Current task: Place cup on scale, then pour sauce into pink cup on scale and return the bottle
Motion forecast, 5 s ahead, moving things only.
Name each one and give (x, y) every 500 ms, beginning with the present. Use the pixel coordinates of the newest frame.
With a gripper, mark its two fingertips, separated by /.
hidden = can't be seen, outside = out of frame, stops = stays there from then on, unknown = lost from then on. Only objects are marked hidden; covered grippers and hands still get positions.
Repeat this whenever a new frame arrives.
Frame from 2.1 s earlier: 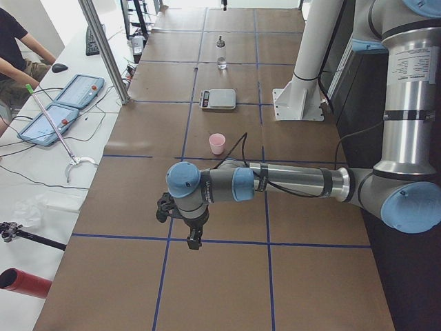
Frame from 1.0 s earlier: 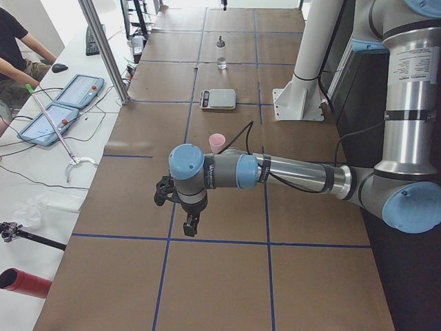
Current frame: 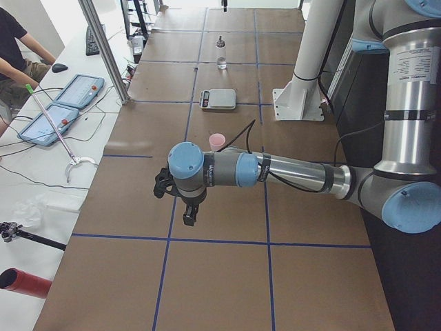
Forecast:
robot's left gripper: (193, 220)/(200, 195) (186, 211)/(196, 188) (184, 183)/(193, 163) (192, 165)/(198, 146) (195, 161)/(201, 144) (197, 159)/(202, 141) (202, 155)/(207, 139) (207, 153)/(211, 138) (211, 154)/(214, 140) (213, 154)/(217, 142) (215, 151)/(216, 148)

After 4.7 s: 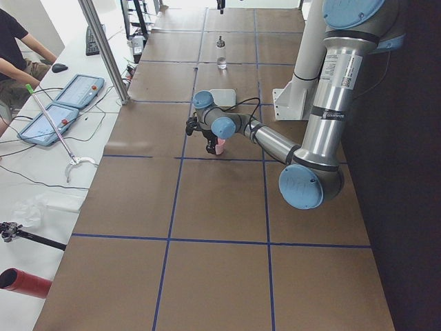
pink cup: (217, 143) (217, 140) (217, 137) (216, 125) (212, 103) (212, 87) (217, 86) (220, 86) (219, 88) stops
robot's left gripper: (214, 153)/(217, 144) (216, 149)/(216, 149) (216, 140)/(216, 140) (212, 119)/(212, 119) (210, 99)/(210, 99) (211, 90)/(211, 89) (217, 89)/(217, 88) (219, 89)/(219, 89) stops

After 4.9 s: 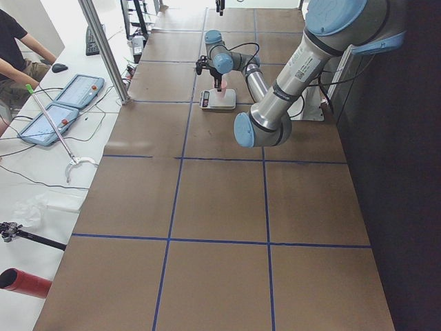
robot's left gripper: (220, 92)/(220, 91) (220, 93)/(220, 91) (221, 89)/(223, 80) (216, 84)/(217, 73) (208, 84)/(210, 73) (197, 92)/(199, 81) (176, 112)/(182, 101) (171, 117)/(178, 106) stops
robot's right gripper: (222, 17)/(219, 14) (222, 17)/(219, 14) (222, 20)/(220, 17) (224, 23)/(222, 20) (232, 40)/(231, 36) (239, 55)/(238, 49) (235, 58)/(234, 51) (231, 57)/(232, 50) (229, 60)/(229, 52) stops

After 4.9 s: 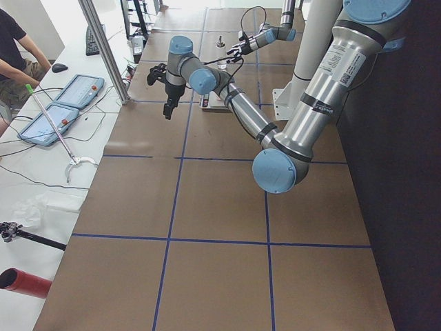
robot's right gripper: (227, 63)/(228, 55) (225, 62)/(225, 54) (222, 61)/(222, 53) (220, 63)/(221, 55) (219, 63)/(219, 55) (217, 62)/(218, 56) (217, 63)/(216, 57) (217, 66)/(215, 59) (215, 67)/(213, 59) (212, 65)/(210, 55) (212, 65)/(209, 54)

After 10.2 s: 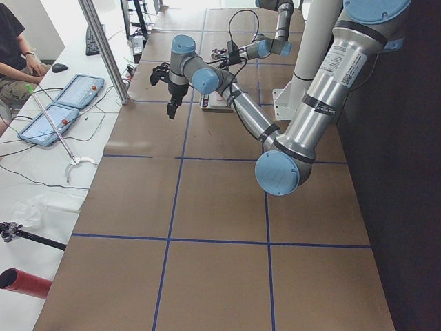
robot's left gripper: (172, 118)/(179, 106) (172, 118)/(179, 106) (172, 117)/(179, 105) (172, 117)/(179, 104) (172, 117)/(179, 104) (172, 116)/(179, 103) (172, 115)/(179, 102) (172, 115)/(179, 102) (172, 115)/(179, 103) (172, 124)/(180, 111) (171, 143)/(180, 132)
robot's right gripper: (212, 71)/(211, 61) (213, 65)/(214, 59) (214, 59)/(216, 54) (216, 57)/(218, 52) (217, 58)/(219, 53) (219, 60)/(220, 54) (221, 62)/(223, 55) (225, 64)/(226, 56) (232, 63)/(233, 55) (240, 57)/(239, 50) (241, 49)/(240, 43)

